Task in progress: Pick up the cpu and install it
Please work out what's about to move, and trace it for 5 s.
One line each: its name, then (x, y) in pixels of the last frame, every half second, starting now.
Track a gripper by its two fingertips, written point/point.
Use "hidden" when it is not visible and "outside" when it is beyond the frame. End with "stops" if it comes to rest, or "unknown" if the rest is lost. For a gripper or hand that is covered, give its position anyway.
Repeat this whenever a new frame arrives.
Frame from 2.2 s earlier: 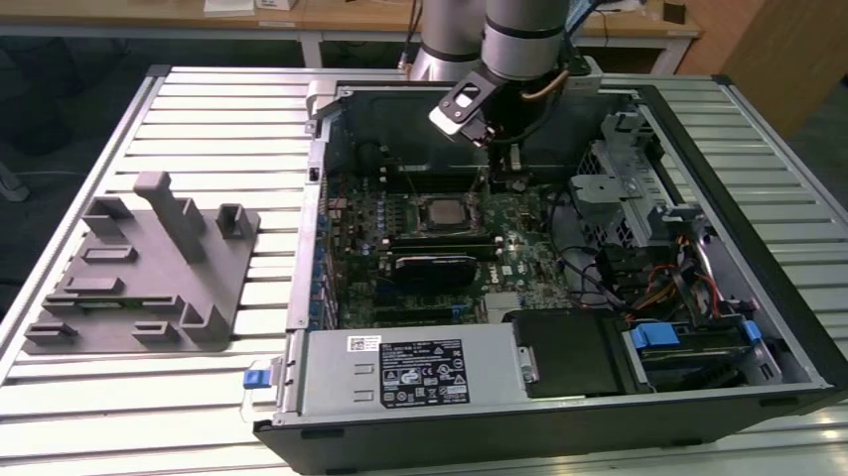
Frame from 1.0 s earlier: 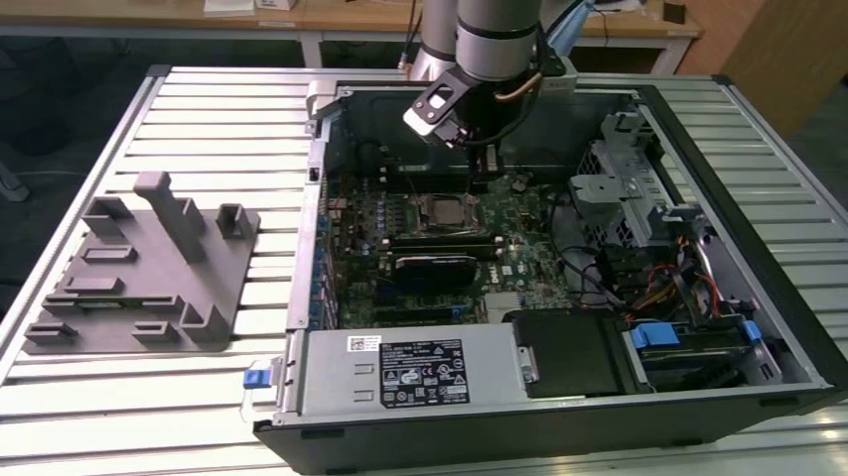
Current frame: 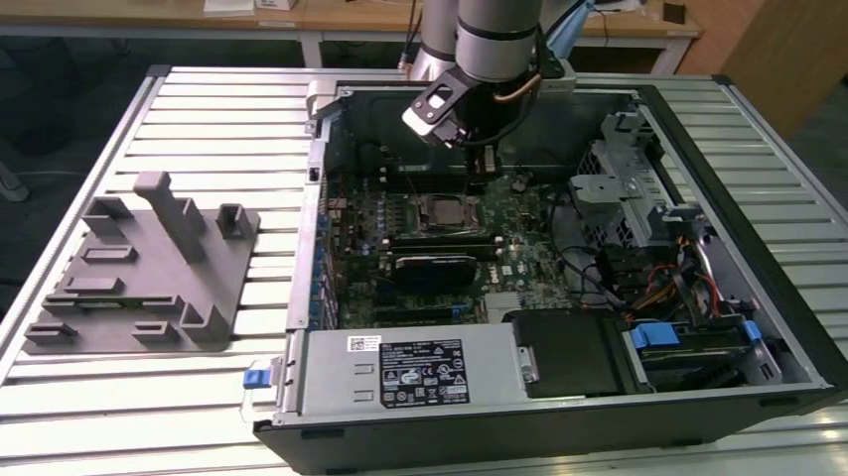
gripper: (473, 193)/(473, 192) (473, 193)/(473, 192) (471, 193)/(470, 193) (466, 195)/(466, 194) (462, 196)/(462, 195) (457, 196)/(457, 196) stops

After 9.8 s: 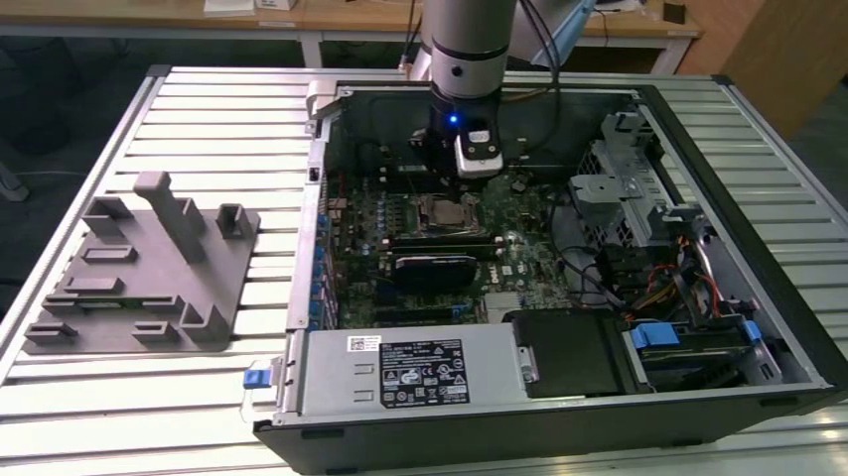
gripper: (455, 198)/(454, 198) (454, 198)/(454, 198) (454, 198)/(453, 198) (454, 198)/(453, 198) (453, 198)/(453, 198) (453, 200)/(453, 200) (453, 203)/(453, 203) (448, 205)/(448, 205) (441, 207)/(440, 207) (435, 209)/(435, 209) (434, 209)/(434, 209)

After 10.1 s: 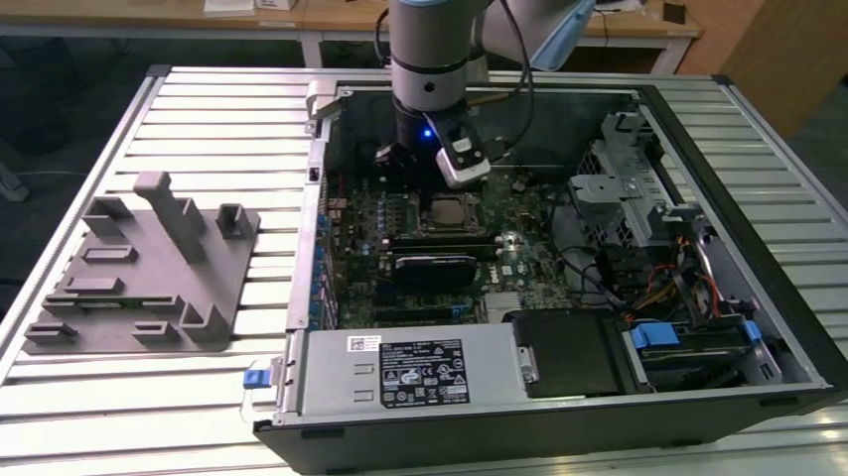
gripper: (425, 207)/(425, 207) (425, 202)/(425, 202) (426, 197)/(425, 197) (426, 192)/(426, 192) (427, 192)/(427, 192) (435, 192)/(435, 192) (445, 192)/(445, 192) stops

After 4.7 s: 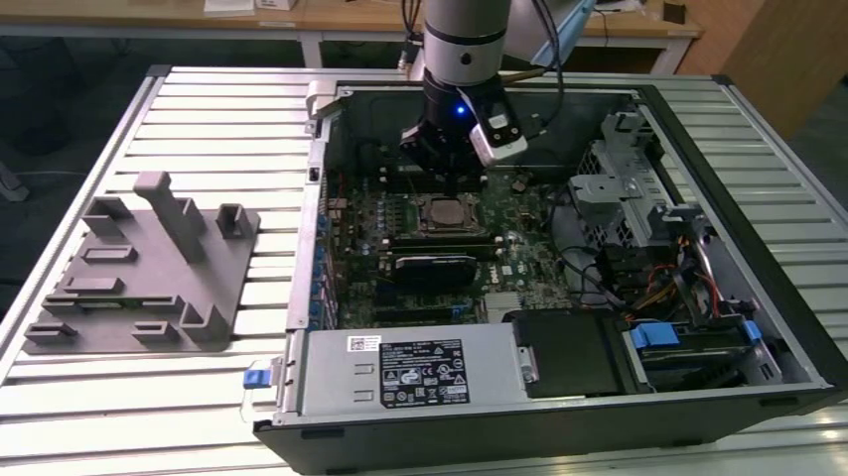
gripper: (449, 192)/(448, 192) (445, 192)/(445, 192) (439, 192)/(439, 192) (431, 192)/(430, 192) (421, 192)/(420, 192) (411, 193)/(411, 193) (403, 193)/(403, 193) (398, 192)/(397, 192) (395, 188)/(395, 188) (394, 182)/(394, 182) (393, 176)/(393, 176)

